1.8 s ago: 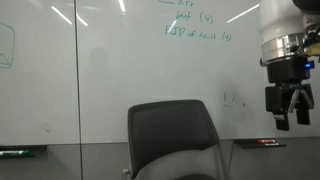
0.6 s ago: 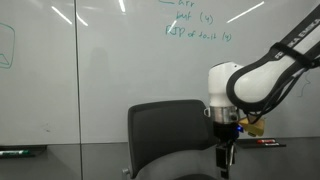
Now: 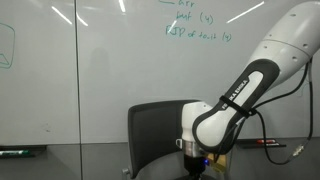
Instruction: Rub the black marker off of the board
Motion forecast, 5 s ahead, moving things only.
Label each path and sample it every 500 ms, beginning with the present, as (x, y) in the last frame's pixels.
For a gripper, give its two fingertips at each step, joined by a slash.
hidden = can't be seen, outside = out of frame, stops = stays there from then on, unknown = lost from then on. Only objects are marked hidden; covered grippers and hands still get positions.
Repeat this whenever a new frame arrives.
dark gray whiteboard eraser: hidden hidden hidden hidden hidden hidden (241, 153) (248, 130) (242, 111) (232, 95) (223, 98)
gripper: outside outside outside outside outside (220, 165)/(215, 174) (246, 149)/(238, 157) (253, 128)/(244, 135) (244, 107)/(235, 112) (236, 95)/(227, 98) (223, 92)/(215, 95)

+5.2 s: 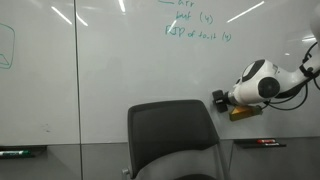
dark gray whiteboard eraser: (219, 101) (224, 106) (239, 100) (239, 101) (225, 106) (223, 111) (230, 106) (229, 101) (239, 102) (253, 105) (251, 106)
gripper: (223, 101)/(215, 103) (227, 107)/(219, 109) (244, 99)/(235, 102) (248, 99)/(239, 102) (226, 105)/(218, 108) (225, 111)/(219, 115) (234, 105)/(228, 109) (231, 100)/(224, 104) (239, 100)/(232, 104) (259, 103)/(251, 107) (256, 109)/(249, 114)

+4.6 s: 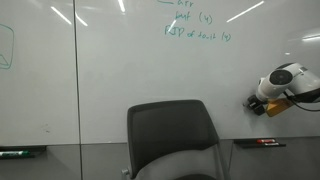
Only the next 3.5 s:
dark gray whiteboard eraser: (255, 105) (249, 107) (243, 108) (237, 110) (233, 132) (229, 154) hidden hidden
gripper: (260, 104)/(252, 109) (255, 110)/(248, 114) (250, 109)/(243, 114) (240, 108)/(233, 112) (241, 113)/(234, 120) (229, 152)/(224, 162) outside outside

